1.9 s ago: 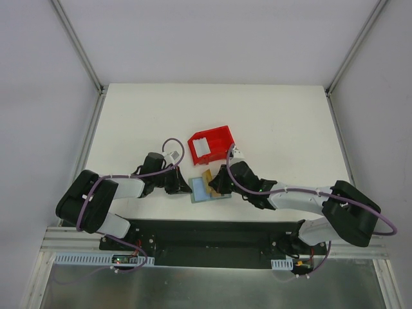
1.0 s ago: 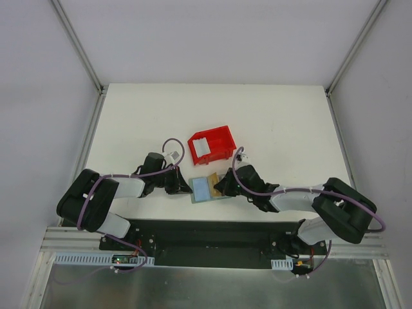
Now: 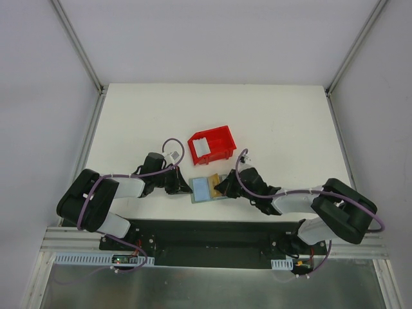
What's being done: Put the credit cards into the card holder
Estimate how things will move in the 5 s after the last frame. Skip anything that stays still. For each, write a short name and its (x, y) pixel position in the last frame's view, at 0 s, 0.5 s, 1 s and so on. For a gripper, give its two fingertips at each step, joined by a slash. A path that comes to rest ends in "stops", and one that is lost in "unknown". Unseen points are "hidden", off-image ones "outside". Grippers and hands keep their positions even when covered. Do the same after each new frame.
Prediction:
robot's right gripper: (215, 187)/(215, 187) (211, 187)/(211, 187) (212, 190)/(212, 190) (210, 190)/(210, 190) (209, 189)/(209, 189) (212, 187)/(212, 187) (212, 187)/(212, 187) (215, 186)/(215, 186) (211, 188)/(211, 188) (212, 189)/(212, 189) (206, 190)/(206, 190)

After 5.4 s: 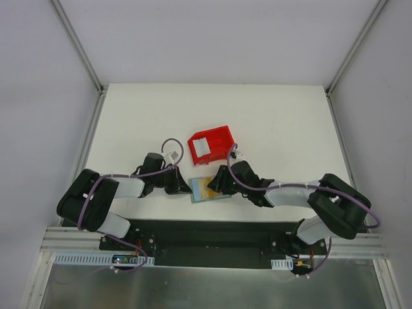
gold credit card: (207, 188) (203, 189) (200, 189) (199, 190) (198, 190) (198, 189) (198, 189) (198, 189) hidden hidden (200, 188)
robot's right gripper: (208, 185)/(216, 186) (202, 189)/(208, 188) (200, 190)/(207, 189) (203, 188)/(212, 186) (198, 189)/(208, 185) (191, 194)/(203, 189) (192, 194)/(203, 189) (194, 193)/(204, 189) (191, 193)/(201, 189) (197, 191)/(200, 189) (198, 188)/(202, 186)

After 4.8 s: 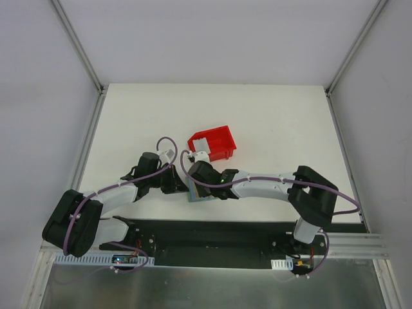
gold credit card: (200, 188) hidden hidden hidden hidden hidden hidden (212, 186) stops
robot's right gripper: (200, 188)/(200, 188) (193, 191)/(201, 187) (193, 193)/(202, 190) (191, 193)/(202, 189) (194, 192)/(202, 188) (200, 187)/(205, 185) (207, 182)/(211, 180) (218, 181)/(224, 180) (205, 144)/(220, 143) (197, 145)/(212, 144) (195, 146)/(209, 146)

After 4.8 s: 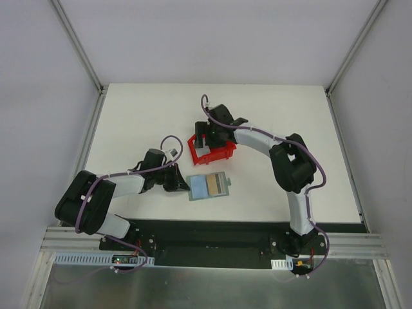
gold credit card: hidden hidden hidden hidden (210, 153) (212, 177) (211, 183) (211, 186) (208, 187) (205, 188) (202, 189)
red plastic bin: (212, 145) (210, 145) (208, 146) (205, 147) stops
white stack of cards: (202, 147) (201, 148) (198, 149) (194, 150) stops
robot's right gripper: (195, 147)/(210, 146) (198, 144)/(207, 144) (201, 144)/(205, 144) (206, 140)/(206, 140) (217, 133)/(217, 133) (215, 174)/(215, 174) (212, 181)/(212, 181) (212, 183)/(212, 183) (210, 183)/(210, 183) (202, 185)/(204, 185) (201, 185)/(205, 186)

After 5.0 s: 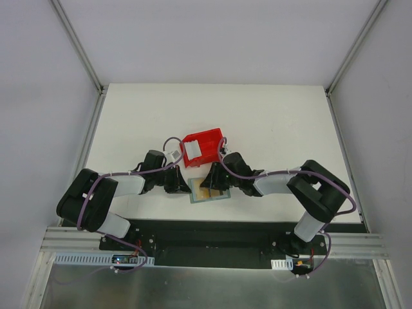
robot's right gripper: (201, 185)/(206, 186) (202, 186)/(202, 186) (204, 184)/(204, 184) (204, 183)/(206, 184) (197, 184)/(203, 183) (194, 193)/(204, 190) (192, 193)/(203, 189) (198, 187)/(205, 184) (195, 187)/(206, 183) (191, 193)/(202, 189) (195, 189)/(205, 185)

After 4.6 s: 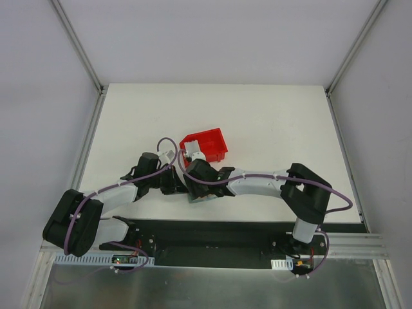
robot's right gripper: (191, 193)/(202, 188) (197, 188)/(207, 184) (204, 184)/(213, 181) (219, 184)/(228, 181) (210, 188)/(219, 186) (210, 187)/(213, 186) (202, 183)/(209, 181) (202, 190)/(208, 188) (184, 193)/(190, 191) (201, 182)/(209, 181) (193, 193)/(200, 192)

